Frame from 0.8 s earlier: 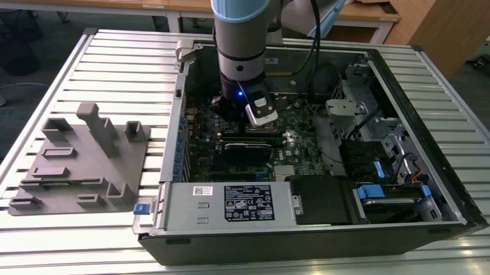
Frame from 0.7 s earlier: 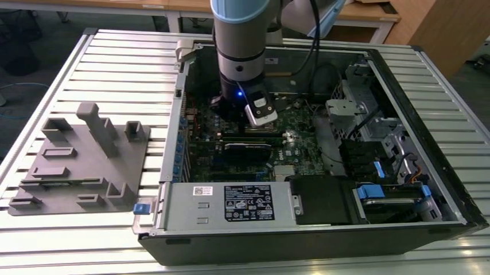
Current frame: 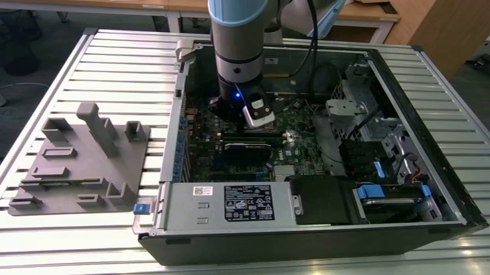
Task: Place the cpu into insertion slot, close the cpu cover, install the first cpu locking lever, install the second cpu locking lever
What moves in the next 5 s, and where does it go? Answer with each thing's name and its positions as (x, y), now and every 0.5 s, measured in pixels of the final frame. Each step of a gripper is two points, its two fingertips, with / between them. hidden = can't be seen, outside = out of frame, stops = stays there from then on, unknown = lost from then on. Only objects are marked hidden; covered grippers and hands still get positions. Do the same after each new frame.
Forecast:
gripper: (241, 135)/(241, 135) (241, 133)/(240, 133) (239, 133)/(239, 133) (238, 133)/(238, 133) (238, 133)/(237, 133) (238, 133)/(237, 133) (238, 130)/(238, 130) (241, 130)/(240, 130) (248, 129)/(248, 129) (249, 125)/(249, 125) (253, 124)/(253, 124)

